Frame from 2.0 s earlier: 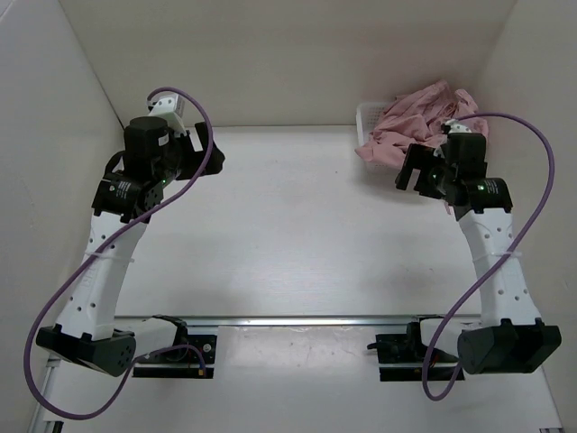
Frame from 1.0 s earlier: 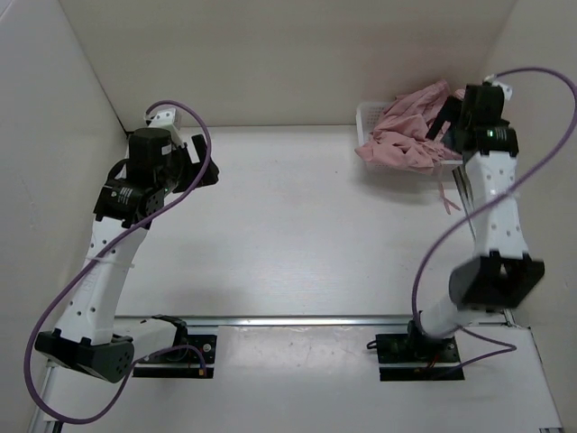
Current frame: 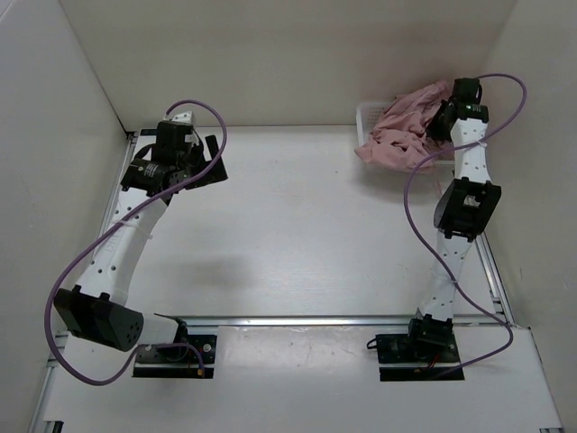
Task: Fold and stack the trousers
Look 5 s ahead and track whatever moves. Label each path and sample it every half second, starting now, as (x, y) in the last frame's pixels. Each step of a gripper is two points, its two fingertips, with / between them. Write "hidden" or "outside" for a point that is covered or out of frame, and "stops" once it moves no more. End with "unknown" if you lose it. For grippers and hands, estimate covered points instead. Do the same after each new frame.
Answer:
pink trousers: (420, 129) (371, 109) (283, 259) (280, 264) (284, 233) (291, 153) (298, 197) (299, 215) (297, 213) (298, 200) (307, 197)
robot's left gripper: (193, 181)/(224, 173) (182, 174)/(214, 165) (147, 174)/(182, 161) (206, 277)/(234, 266) (245, 255)/(245, 255) (191, 95)/(191, 95) (182, 168)/(196, 159) (234, 246)/(262, 239) (274, 234)/(280, 233) (259, 181)/(259, 181) (258, 91)/(258, 91)
robot's right gripper: (429, 135)/(429, 135) (390, 47)/(390, 47) (320, 213)/(345, 211) (344, 258)/(373, 265) (333, 255)/(333, 255) (388, 99)/(388, 99) (417, 212)/(433, 219) (372, 250)/(399, 263) (375, 259)/(376, 259) (391, 205)/(391, 205) (422, 166)/(422, 166)

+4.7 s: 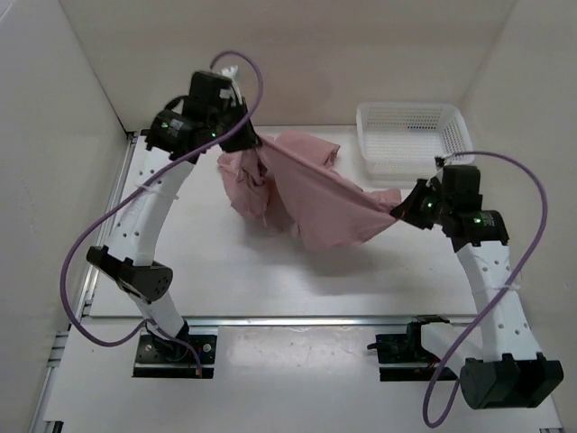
pink trousers: (301, 189) (312, 204) (320, 210) (323, 208) (319, 189) (313, 181) (317, 211) (310, 207) (302, 203) (290, 199) (303, 219)
robot's left gripper: (259, 141)/(259, 141) (272, 115)/(297, 107) (268, 227)/(276, 227) (281, 265)/(309, 262) (276, 207)/(276, 207) (257, 143)/(280, 140) (222, 221)/(236, 216) (216, 241)/(240, 228) (221, 197)/(221, 197) (195, 137)/(225, 125) (157, 219)/(175, 208)
robot's right gripper: (393, 212)/(393, 212) (429, 192)/(429, 192) (418, 221)/(418, 221) (421, 216)/(421, 216) (416, 209)/(416, 209) (430, 192)/(430, 192) (424, 213)/(424, 213) (425, 215)/(425, 215) (426, 219)/(426, 219) (434, 219)/(434, 219) (434, 222)/(434, 222)

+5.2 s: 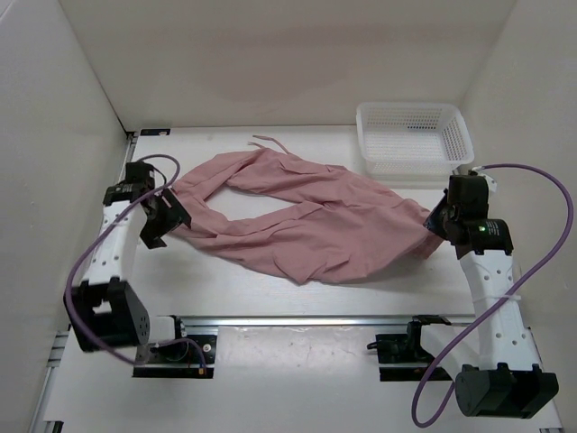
pink trousers: (303, 219) (303, 219) (291, 214) (291, 218) (293, 226) (294, 227) (293, 227) (289, 203) (287, 191) (291, 224) (292, 232)
robot's left gripper: (166, 243)/(188, 226) (183, 223)/(186, 220) (147, 179)/(147, 179) (173, 185)/(196, 171) (137, 229)/(155, 211) (170, 275)/(183, 256) (172, 260)/(172, 260) (143, 188)/(143, 188) (115, 173)/(115, 173) (131, 194)/(133, 192) (188, 182)/(212, 171)
robot's right gripper: (433, 223)/(433, 223) (432, 225)/(432, 225) (438, 224)/(438, 224) (441, 226)/(441, 226) (439, 229)/(439, 229) (434, 232)/(434, 232) (432, 231)/(432, 231) (433, 214)/(433, 214) (445, 202)/(445, 202) (457, 233)/(458, 234) (396, 209)/(414, 221)

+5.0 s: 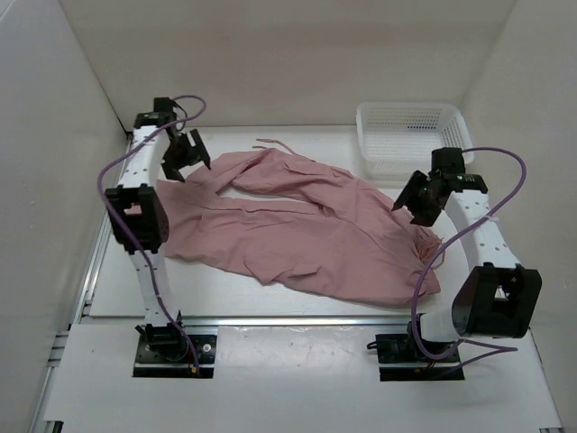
pink trousers: (292, 232) (292, 232) (292, 232) (292, 232) (292, 233) (271, 229) (259, 230) (261, 233) (262, 244) stops
robot's left gripper: (185, 180)/(209, 168) (204, 183)/(226, 174) (217, 177)/(217, 177) (213, 178)/(237, 178) (210, 189)/(210, 189) (173, 144)/(173, 144) (176, 134)/(176, 134) (178, 139)/(178, 139) (166, 167)/(166, 167) (167, 158)/(167, 158) (169, 158)/(169, 158)
robot's right gripper: (395, 209)/(412, 221) (409, 215)/(422, 231) (416, 228)/(416, 228) (424, 220)/(424, 220) (425, 221)/(425, 221) (440, 200)/(440, 200) (410, 210)/(417, 217) (363, 221)/(369, 224) (370, 267)/(380, 271) (387, 226)/(407, 242) (388, 240)/(394, 248)

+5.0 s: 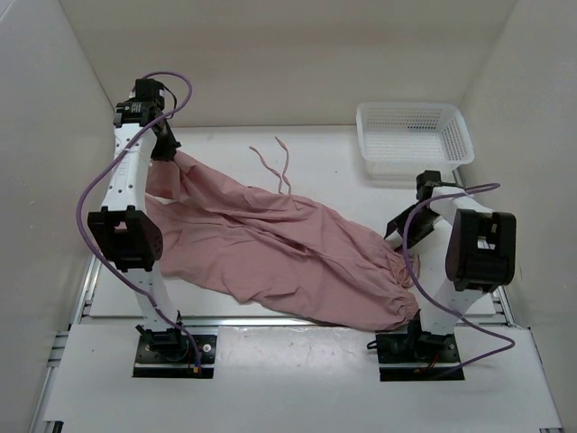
robot's left gripper: (169, 159)/(169, 159) (166, 146)/(166, 146) (150, 149)/(150, 149) (143, 125)/(170, 110) (173, 163)/(174, 163) (186, 178)/(210, 171) (171, 162)/(173, 161) (172, 149)/(175, 147) (188, 176)/(212, 168) (217, 166)/(238, 156) (216, 174)/(223, 171)
robot's right gripper: (387, 238)/(396, 249) (405, 231)/(405, 231) (430, 237)/(430, 237) (438, 236)/(438, 236) (438, 222)/(438, 222) (438, 222)/(438, 222) (437, 223)/(437, 223) (436, 223)/(436, 223) (434, 220)/(434, 220) stops

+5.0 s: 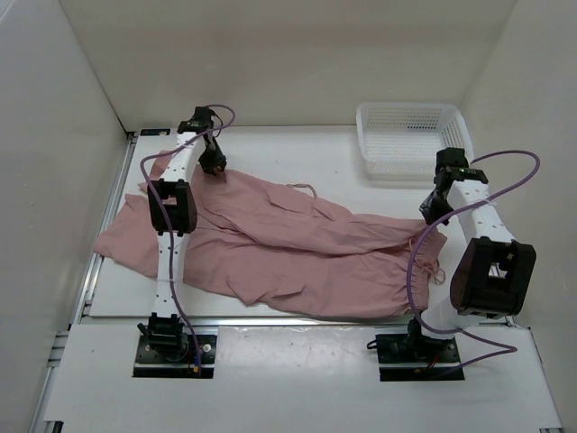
pink trousers: (267, 246) (268, 245) (272, 233) (274, 226) (274, 226) (274, 226) (274, 226) (275, 226) (278, 225) (278, 225) (271, 213)
robot's left gripper: (216, 174)/(223, 171) (216, 166)/(216, 166) (214, 151)/(233, 136) (192, 162)/(192, 162) (138, 268)/(156, 244) (135, 270)/(149, 250) (124, 270)/(135, 256) (132, 258)/(132, 258) (118, 225)/(118, 225) (120, 220)/(120, 220) (110, 198)/(110, 198)
robot's right gripper: (431, 223)/(431, 223) (436, 221)/(436, 221) (437, 180)/(459, 201) (428, 241)/(428, 241) (398, 257)/(417, 277) (394, 250)/(415, 274) (395, 238)/(416, 262) (396, 237)/(417, 261) (397, 262)/(411, 282) (403, 277)/(410, 289) (438, 248)/(438, 248)

